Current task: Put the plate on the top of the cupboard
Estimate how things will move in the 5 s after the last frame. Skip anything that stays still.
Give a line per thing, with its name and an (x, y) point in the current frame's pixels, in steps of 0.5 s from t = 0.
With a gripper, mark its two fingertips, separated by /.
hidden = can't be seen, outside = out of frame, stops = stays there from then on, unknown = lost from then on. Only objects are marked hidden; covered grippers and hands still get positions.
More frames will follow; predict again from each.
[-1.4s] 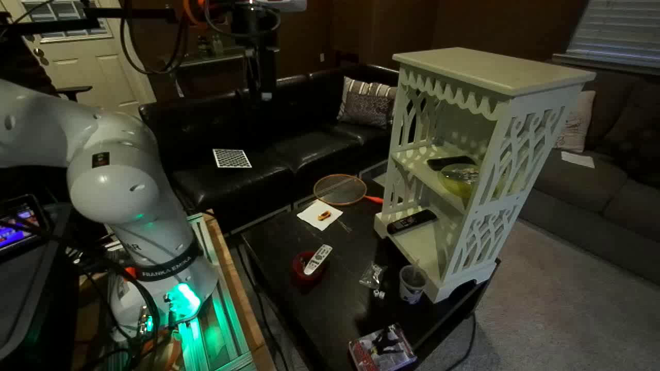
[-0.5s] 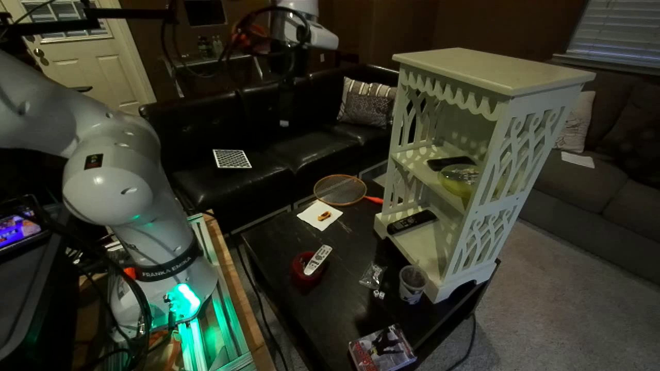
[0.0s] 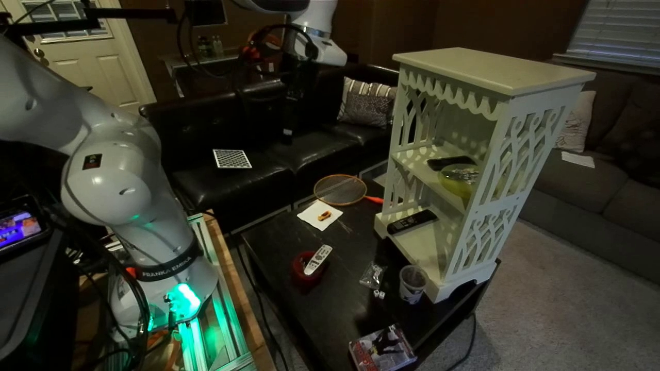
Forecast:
gripper: (289, 144)/(294, 131) (308, 170)/(322, 155) (313, 176)/(331, 163) (339, 171)/(363, 156) (371, 170)/(397, 152) (379, 187)/(407, 171) (394, 187)/(421, 170) (407, 184)/(432, 166) (410, 167)/(433, 148) (420, 192)/(444, 174) (426, 191)/(448, 172)

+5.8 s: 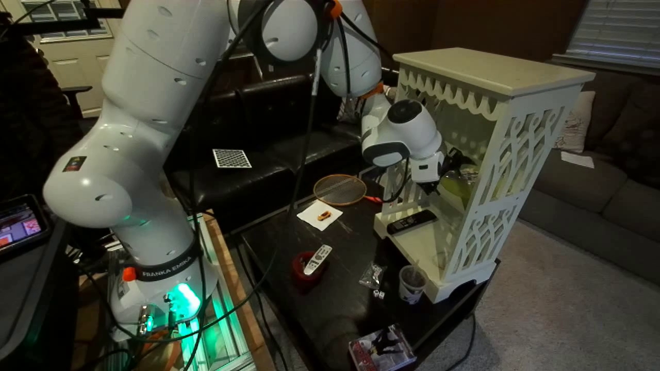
green plate: (470, 181) (471, 181) (474, 179) (471, 175) (464, 170) (448, 167) (435, 164) (430, 161) (422, 160) (411, 162) (411, 170)
metal spoon: (471, 172) (473, 171) (475, 167) (472, 162) (465, 157) (449, 156) (435, 152) (430, 148) (422, 148) (411, 151) (413, 158)
gripper: (440, 192)/(460, 174) (447, 186)/(457, 176) (450, 187)/(451, 186) (450, 186)/(450, 186) (440, 178)/(441, 177) (423, 177)/(424, 176) (406, 173)/(407, 172) (401, 169)/(402, 169) (396, 169)/(397, 168) (381, 174)/(382, 173) (368, 183)/(369, 183)

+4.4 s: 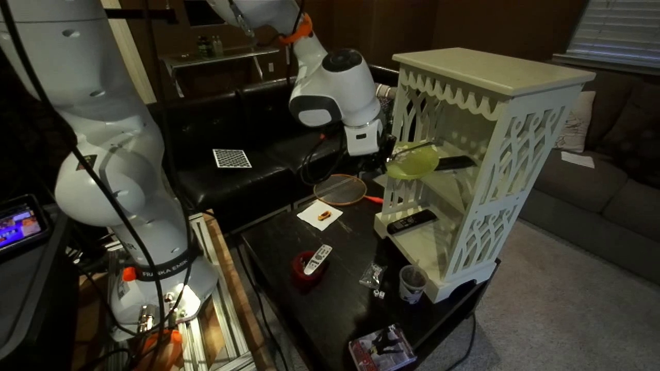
green plate: (410, 161) (411, 168) (411, 176) (429, 191) (441, 195) (471, 164) (478, 158) (491, 162) (523, 134) (544, 51) (543, 5)
metal spoon: (410, 149) (412, 157) (414, 164) (435, 179) (449, 185) (482, 154) (488, 148) (501, 151) (529, 124) (538, 43) (532, 2)
gripper: (384, 172)/(385, 171) (369, 181)/(370, 181) (377, 188)/(378, 187) (392, 197)/(393, 197) (400, 202)/(401, 202) (423, 169)/(425, 168) (429, 160)/(430, 160) (437, 166)/(438, 165) (463, 145)/(465, 144) (497, 56)/(499, 54) (497, 18)/(498, 16)

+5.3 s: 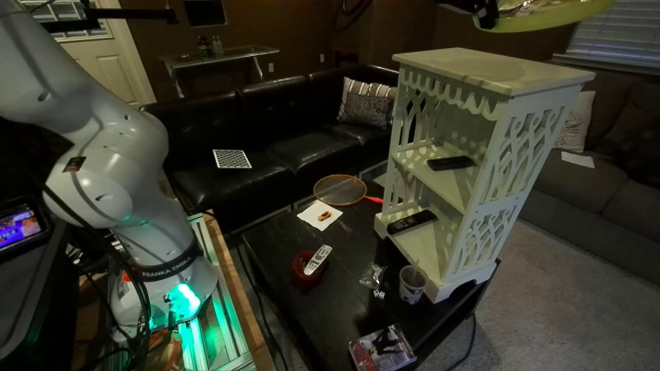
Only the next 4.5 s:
green plate: (544, 7) (520, 9) (519, 19) (510, 30) (501, 41) (501, 56) (502, 65) stops
metal spoon: (536, 3) (516, 4) (516, 11) (507, 23) (498, 35) (498, 49) (499, 57) stops
gripper: (495, 23)/(497, 21) (490, 18)/(491, 17) (499, 21)/(499, 20) (494, 25)/(495, 24) (484, 42)/(485, 41) (482, 60)/(483, 59) (483, 69)/(484, 68) (491, 49)/(506, 34) outside outside

